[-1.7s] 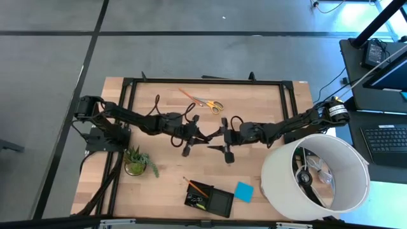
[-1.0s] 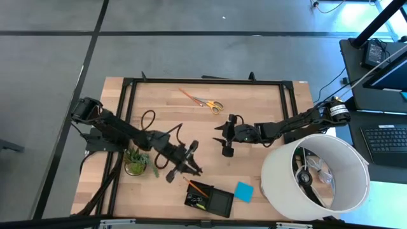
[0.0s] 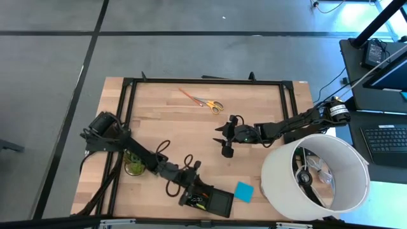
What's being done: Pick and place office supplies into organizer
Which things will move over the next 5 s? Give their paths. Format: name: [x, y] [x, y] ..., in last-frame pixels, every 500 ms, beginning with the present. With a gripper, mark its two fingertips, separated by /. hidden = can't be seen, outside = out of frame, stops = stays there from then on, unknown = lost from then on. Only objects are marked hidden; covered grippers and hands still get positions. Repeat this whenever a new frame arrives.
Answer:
robot's left gripper: [210, 191]/[209, 192] [208, 189]/[207, 190] [207, 188]/[207, 190] [208, 187]/[207, 191] [208, 186]/[207, 191] [204, 169]/[203, 175] [195, 129]/[196, 133] [195, 114]/[195, 118] [194, 110]/[194, 116] [197, 99]/[197, 107] [206, 100]/[204, 106]
robot's right gripper: [213, 139]/[215, 130] [213, 139]/[215, 130] [213, 139]/[215, 130] [213, 139]/[215, 130] [214, 139]/[216, 130] [216, 140]/[217, 131] [216, 129]/[219, 121] [218, 111]/[222, 104] [219, 115]/[223, 109] [219, 116]/[223, 109] [223, 119]/[227, 112]

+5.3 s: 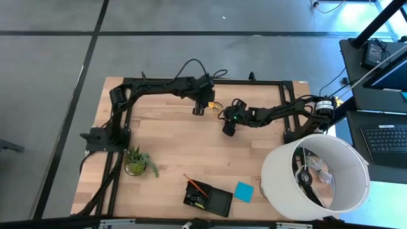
robot's left gripper: [208, 98]/[207, 104] [207, 97]/[208, 104] [206, 94]/[206, 102] [206, 94]/[204, 107] [211, 96]/[208, 108] [214, 98]/[211, 110] [214, 98]/[212, 110] [212, 101]/[211, 112] stops
robot's right gripper: [224, 119]/[227, 112] [224, 119]/[227, 112] [224, 119]/[227, 112] [225, 120]/[228, 113] [225, 120]/[229, 113] [225, 120]/[228, 113] [224, 119]/[228, 112] [217, 109]/[222, 103] [214, 107]/[218, 101] [217, 104]/[222, 98] [220, 106]/[224, 101]

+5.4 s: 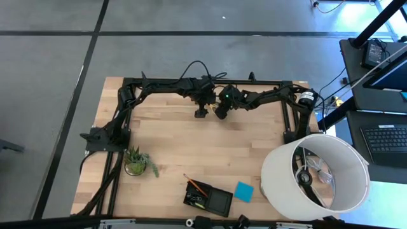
robot's left gripper: [210, 102]/[208, 113] [210, 102]/[208, 113] [209, 102]/[208, 114] [211, 104]/[210, 115] [209, 99]/[209, 111] [208, 96]/[209, 108] [208, 96]/[208, 108] [207, 100]/[207, 112] [206, 101]/[207, 108] stops
robot's right gripper: [220, 107]/[223, 105] [221, 106]/[221, 105] [221, 103]/[222, 102] [219, 105]/[219, 104] [218, 105]/[219, 105] [218, 105]/[218, 104] [217, 104]/[217, 103] stops

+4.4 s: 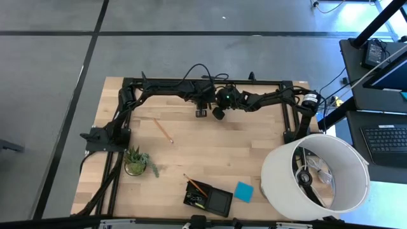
yellow-handled scissors: [211, 104] hidden hidden hidden [208, 107] [198, 125] [197, 143] [197, 161] [197, 175] [200, 173] [202, 171]
robot's left gripper: [206, 102]/[206, 106] [206, 104]/[206, 105] [203, 102]/[203, 102] [205, 96]/[205, 97] [207, 106]/[207, 107] [198, 130]/[198, 132] [195, 158]/[194, 159] [197, 176]/[197, 177] [205, 175]/[204, 177] [207, 171]/[207, 173] [207, 171]/[207, 173]
robot's right gripper: [214, 102]/[215, 102] [215, 102]/[215, 102] [222, 101]/[222, 100] [228, 106]/[228, 105] [229, 108]/[229, 107] [227, 110]/[228, 110] [225, 114]/[226, 114] [222, 119]/[222, 118] [212, 128]/[212, 127] [205, 134]/[205, 133] [200, 147]/[200, 146]

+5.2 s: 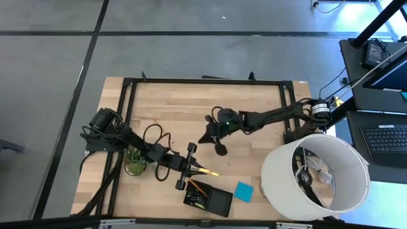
yellow-handled scissors: [203, 170] [204, 165] [205, 159] [205, 151] [202, 144] [201, 142] [201, 142] [201, 142] [200, 141] [203, 153] [207, 165]
robot's left gripper: [207, 171]/[207, 173] [207, 167]/[207, 168] [208, 165]/[208, 166] [208, 151]/[208, 153] [203, 144]/[203, 145] [202, 142]/[203, 144] [202, 142]/[203, 144] [203, 143]/[203, 145] [192, 141]/[196, 147] [182, 146]/[186, 152] [182, 146]/[186, 152]
robot's right gripper: [199, 143]/[199, 142] [203, 140]/[203, 139] [212, 136]/[211, 133] [218, 137]/[214, 125] [219, 137]/[215, 125] [214, 145]/[209, 133] [211, 145]/[208, 138] [210, 142]/[209, 140] [209, 140]/[208, 138] [212, 149]/[211, 148] [216, 160]/[215, 158]

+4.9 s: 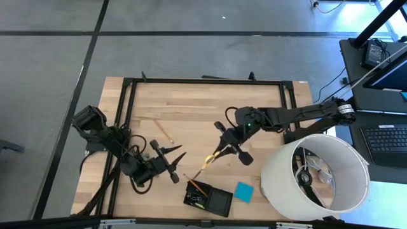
yellow-handled scissors: [207, 163] [211, 173] [206, 179] [205, 183] [204, 187] [203, 186] stops
robot's left gripper: [182, 146]/[186, 152] [182, 145]/[186, 151] [182, 145]/[185, 150] [182, 145]/[186, 150] [182, 145]/[186, 150] [182, 145]/[186, 150] [182, 145]/[186, 150] [179, 142]/[183, 146] [179, 134]/[183, 138] [180, 132]/[184, 136] [181, 131]/[184, 134]
robot's right gripper: [215, 158]/[214, 156] [216, 171]/[215, 169] [211, 176]/[210, 175] [213, 183]/[211, 182] [211, 185]/[209, 183] [212, 185]/[209, 182] [211, 180]/[205, 173] [216, 162]/[209, 154] [215, 142]/[211, 134] stops

